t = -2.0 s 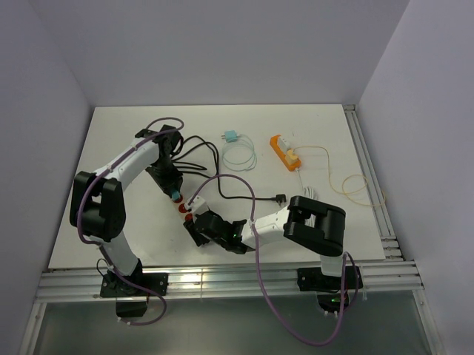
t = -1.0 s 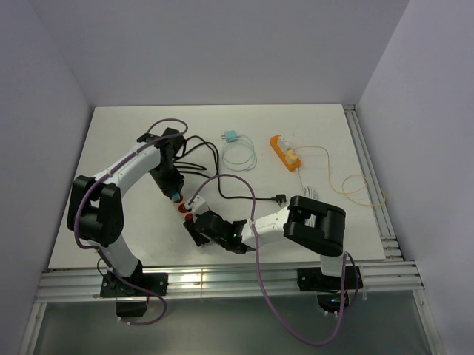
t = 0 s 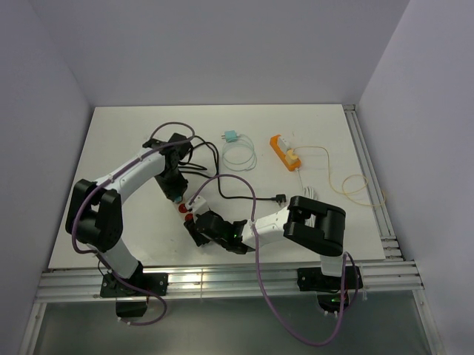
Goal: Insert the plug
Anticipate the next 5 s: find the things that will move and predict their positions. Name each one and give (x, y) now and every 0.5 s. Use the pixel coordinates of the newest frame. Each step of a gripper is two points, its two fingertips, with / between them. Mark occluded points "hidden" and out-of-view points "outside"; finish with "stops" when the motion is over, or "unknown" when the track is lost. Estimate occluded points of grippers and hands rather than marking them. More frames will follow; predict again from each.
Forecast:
teal plug adapter: (177, 198) (175, 196) (173, 194) (173, 192) (174, 190) (189, 177) (202, 175) (212, 182) (215, 179) (220, 171) (215, 167)
robot's left gripper: (174, 202)/(180, 199) (177, 210)/(184, 206) (174, 205)/(181, 201) (171, 198)/(177, 193) (175, 198)/(182, 194) (186, 185)/(191, 182) (201, 182)/(203, 181) (212, 191)/(215, 192) (212, 186)/(215, 186) (195, 173)/(206, 171) (200, 168)/(206, 165)
robot's right gripper: (190, 233)/(200, 224) (190, 233)/(200, 224) (190, 233)/(200, 224) (189, 233)/(200, 224) (189, 234)/(201, 224) (196, 209)/(213, 197) (217, 189)/(222, 185) (213, 181)/(212, 181) (216, 177)/(215, 176) (225, 167)/(224, 168) (218, 164)/(217, 166)

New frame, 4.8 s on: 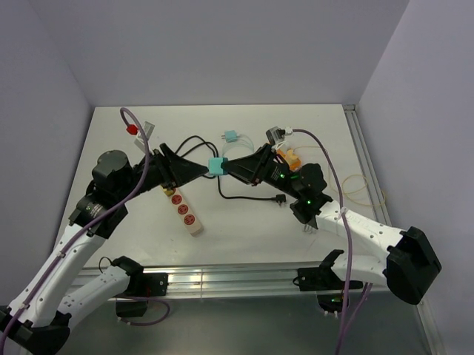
teal plug adapter: (218, 166) (210, 167) (209, 168) (208, 167) (207, 166) (184, 174) (172, 192) (171, 198) (171, 204) (171, 203) (170, 199)
robot's left gripper: (199, 170)/(207, 167) (201, 166)/(206, 164) (203, 168)/(207, 166) (205, 167)/(208, 166) (204, 165)/(207, 164) (178, 175)/(184, 172) (167, 193)/(173, 189) (166, 200)/(172, 195) (166, 203)/(173, 199) (166, 202)/(172, 198) (163, 193)/(169, 189)
robot's right gripper: (221, 164)/(220, 165) (214, 165)/(213, 167) (213, 165)/(211, 167) (212, 165)/(210, 166) (206, 162)/(203, 166) (218, 186)/(232, 182) (200, 234)/(217, 220) (183, 235)/(199, 218) (186, 228)/(196, 219) stops

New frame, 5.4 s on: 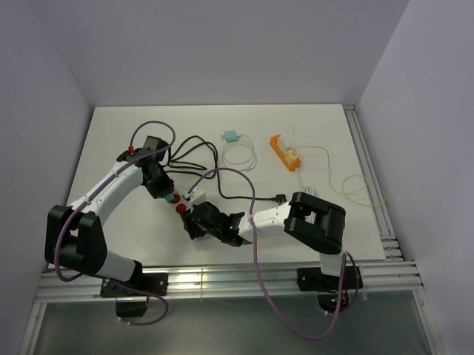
beige power strip with red sockets: (180, 206) (180, 206) (180, 206) (180, 206) (180, 206) (180, 206) (180, 206) (172, 207) stops
robot's left gripper: (163, 196)/(169, 192) (163, 196)/(170, 192) (165, 195)/(172, 192) (167, 195)/(173, 192) (167, 198)/(174, 195) (170, 201)/(176, 197) (170, 199)/(176, 196) (157, 206)/(181, 195) (112, 175)/(136, 154) (125, 193)/(152, 178) (131, 191)/(157, 175)
robot's right gripper: (185, 227)/(195, 220) (185, 227)/(195, 220) (185, 227)/(195, 220) (185, 227)/(195, 220) (185, 227)/(195, 220) (185, 227)/(196, 220) (185, 227)/(196, 220) (181, 225)/(191, 219) (195, 211)/(217, 201) (213, 139)/(223, 139) (220, 130)/(240, 130)

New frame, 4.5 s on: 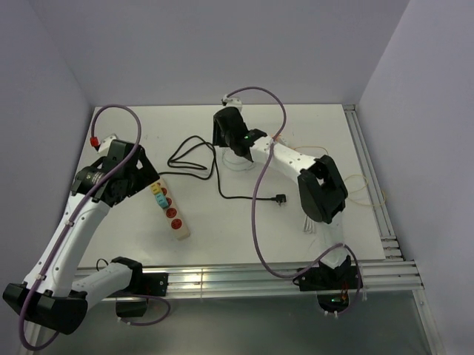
light blue charger with cable: hidden (230, 136) (230, 136) (229, 136) (228, 136) (232, 131) (240, 135) (236, 188) (224, 216) (218, 220) (214, 203)
robot's left gripper: (126, 193)/(152, 177) (131, 190)/(157, 175) (135, 190)/(160, 175) (137, 189)/(162, 174) (138, 189)/(163, 175) (143, 190)/(167, 177) (171, 189)/(190, 178) (191, 191)/(205, 183) (203, 213)/(215, 205) (217, 221)/(226, 216) (221, 209)/(225, 207)
robot's right gripper: (214, 138)/(224, 138) (221, 130)/(240, 131) (220, 136)/(236, 136) (220, 137)/(233, 137) (223, 138)/(232, 137) (226, 140)/(235, 139) (239, 136)/(250, 135) (238, 193)/(244, 186) (226, 223)/(228, 213) (221, 225)/(223, 214) (220, 212)/(230, 197)

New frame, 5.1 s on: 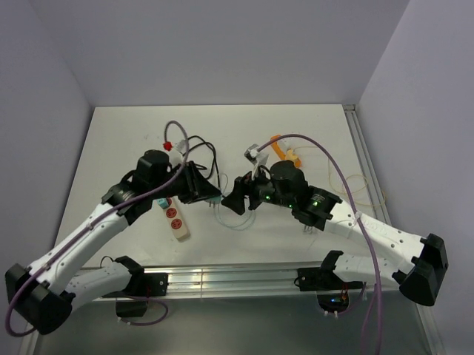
light blue charger with cable: (213, 197) (193, 173) (192, 172) (192, 172) (191, 170) (213, 182) (221, 201) (223, 207) (220, 208) (220, 207) (190, 121)
robot's left gripper: (215, 194)/(219, 192) (192, 169)/(194, 166) (192, 169)/(194, 166) (193, 168)/(194, 166) (194, 167)/(195, 165) (183, 177)/(198, 174) (202, 194)/(214, 199) (210, 202)/(218, 206) (214, 203)/(219, 207) (215, 204)/(217, 205) (184, 116)/(189, 114)
robot's right gripper: (221, 202)/(235, 191) (211, 187)/(216, 186) (200, 179)/(201, 181) (195, 175)/(195, 177) (192, 174)/(192, 175) (220, 182)/(222, 180) (228, 206)/(227, 202) (227, 209)/(225, 205) (224, 210)/(222, 206) (223, 209)/(221, 205) (241, 176)/(251, 168)

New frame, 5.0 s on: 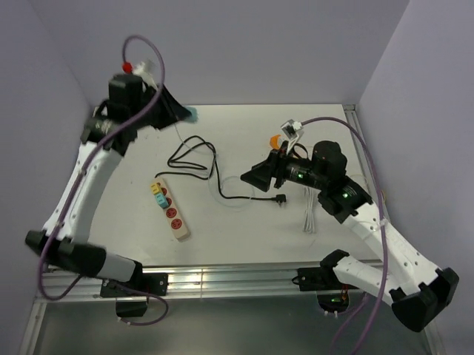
light blue charger with cable: (188, 115) (66, 60) (110, 143) (114, 175) (131, 188) (147, 185) (147, 190) (154, 198) (161, 206) (167, 210) (169, 209)
robot's left gripper: (183, 116)/(189, 113) (52, 48)/(56, 43) (117, 166)/(120, 160) (110, 181)/(113, 175) (123, 190)/(127, 184) (142, 186)/(147, 181) (140, 190)/(145, 185) (154, 208)/(159, 203) (160, 210)/(166, 206) (162, 208)/(168, 204) (164, 208)/(169, 204)
robot's right gripper: (241, 176)/(251, 168) (244, 188)/(256, 183) (223, 201)/(237, 194) (181, 225)/(199, 211) (167, 236)/(185, 220) (176, 235)/(187, 226) stops

